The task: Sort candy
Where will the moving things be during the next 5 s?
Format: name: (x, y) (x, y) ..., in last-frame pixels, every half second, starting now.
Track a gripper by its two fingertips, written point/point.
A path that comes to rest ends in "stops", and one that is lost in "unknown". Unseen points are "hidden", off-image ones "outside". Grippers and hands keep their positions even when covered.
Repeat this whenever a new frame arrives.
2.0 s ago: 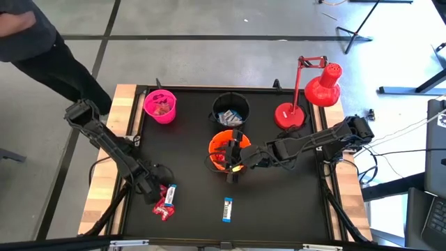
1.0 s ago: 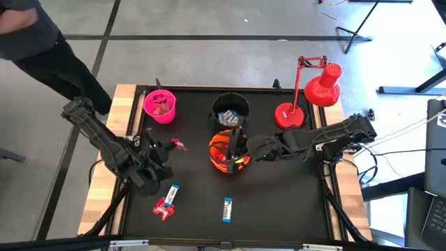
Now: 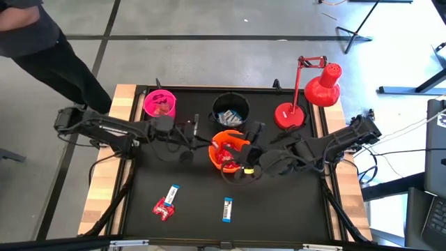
red candy packet: (215, 145) (222, 147) stops
red candy packet: (163, 208) (163, 208) (163, 208) (163, 208) (164, 207) (165, 203) (170, 188) (181, 169) (199, 161) (225, 151) (228, 145)
white and blue candy bar: (171, 195) (171, 195) (171, 195) (171, 195) (170, 193) (170, 189) (177, 185) stops
left gripper: (214, 142)/(213, 145) (203, 139)/(201, 150) (181, 160)/(178, 174) (167, 188)/(170, 201) (163, 199)/(167, 209) (164, 199)/(167, 204) (169, 186)/(170, 190) (181, 169)/(181, 172) (199, 160)/(198, 163) (224, 151)/(223, 154) (231, 140)/(229, 151)
right gripper: (229, 135)/(223, 146) (227, 136)/(223, 148) (226, 140)/(223, 152) (224, 147)/(221, 161) (221, 151)/(220, 166) (218, 154)/(218, 169) (213, 154)/(214, 169) (215, 152)/(215, 166) (227, 152)/(224, 166) (234, 143)/(230, 156) (235, 145)/(233, 159)

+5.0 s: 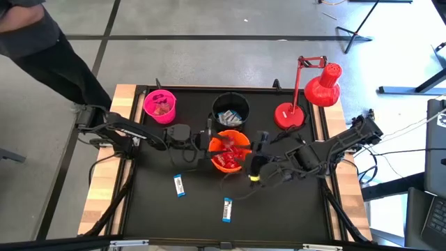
white and blue candy bar: (227, 210) (227, 210) (227, 210) (227, 210) (227, 208) (227, 205) (223, 199) stops
left gripper: (231, 139)/(229, 151) (208, 132)/(208, 147) (193, 128)/(193, 143) (191, 129)/(191, 145) (193, 131)/(193, 145) stops
right gripper: (235, 146)/(233, 160) (235, 175)/(237, 189) (230, 195)/(236, 208) (226, 200)/(234, 211) (225, 201)/(233, 210) (224, 202)/(232, 207) (222, 196)/(228, 201) stops

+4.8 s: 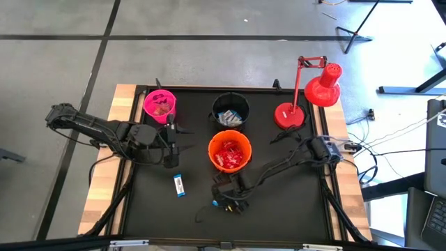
white and blue candy bar: (223, 197) (224, 198) (226, 199) (228, 200) (231, 200) (233, 200) (235, 202) (238, 205) hidden (223, 133) (224, 112)
left gripper: (195, 133)/(194, 146) (194, 134)/(194, 146) (194, 134)/(194, 146) (194, 134)/(194, 147) (194, 134)/(194, 147) (194, 135)/(194, 147) (194, 135)/(194, 147) (194, 135)/(194, 147) (194, 137)/(194, 149) (192, 141)/(192, 154) (190, 146)/(189, 159)
right gripper: (220, 193)/(229, 200) (220, 194)/(229, 201) (222, 195)/(231, 202) (225, 196)/(234, 202) (228, 197)/(236, 202) (231, 197)/(238, 202) (234, 199)/(238, 203) (236, 197)/(240, 200) (232, 171)/(235, 174) (225, 131)/(227, 134) (224, 108)/(225, 115)

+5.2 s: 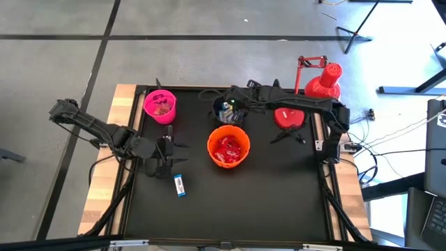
red candy packet: (227, 141) (227, 141) (227, 141) hidden hidden hidden (229, 155) stops
orange bucket: (228, 146) (228, 146) (228, 146) (230, 153) (231, 160) stops
left gripper: (190, 146)/(188, 160) (190, 146)/(189, 160) (191, 146)/(191, 160) (191, 147)/(190, 161) (190, 150)/(189, 164) (183, 167)/(181, 181) (176, 182)/(180, 195) (174, 185)/(185, 193) (175, 184)/(186, 191) (177, 183)/(185, 188) (180, 183)/(184, 186)
right gripper: (226, 104)/(226, 115) (221, 111)/(222, 123) (220, 143)/(222, 155) (221, 154)/(224, 165) (223, 161)/(226, 172) stops

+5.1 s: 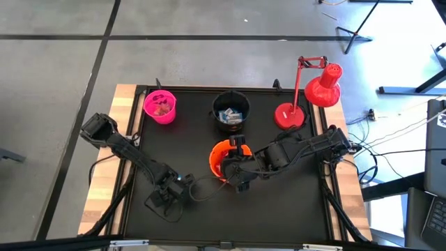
white and blue candy bar: (181, 184) (181, 183) (179, 173) (189, 139) (206, 119) (219, 110) (227, 108) (227, 113) stops
left gripper: (180, 183)/(183, 185) (180, 183)/(183, 185) (178, 172)/(181, 174) (189, 142)/(189, 144) (206, 116)/(206, 119) (222, 103)/(218, 113) (219, 93)/(215, 104) (193, 88)/(191, 94) (175, 98)/(174, 103) (157, 108)/(157, 112) (157, 120)/(156, 124)
right gripper: (221, 161)/(224, 174) (221, 161)/(224, 174) (221, 160)/(224, 172) (234, 150)/(232, 158) (242, 161)/(242, 172) (259, 161)/(259, 172) (272, 156)/(273, 168) (281, 146)/(281, 158) (284, 139)/(284, 148) (287, 132)/(287, 138) (285, 131)/(285, 135)

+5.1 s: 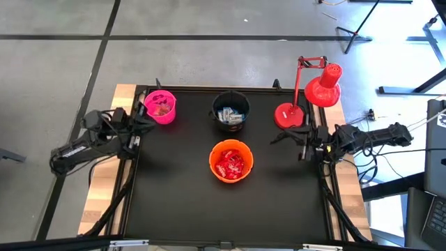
left gripper: (157, 123)/(157, 126) (148, 135)/(147, 137) (144, 132)/(143, 135) (153, 138)/(152, 140) (162, 143)/(161, 145) (168, 146)/(168, 148) (170, 146)/(170, 149) stops
right gripper: (284, 131)/(284, 135) (286, 126)/(285, 130) (295, 126)/(294, 129) (288, 129)/(287, 132) (281, 133)/(281, 135) stops

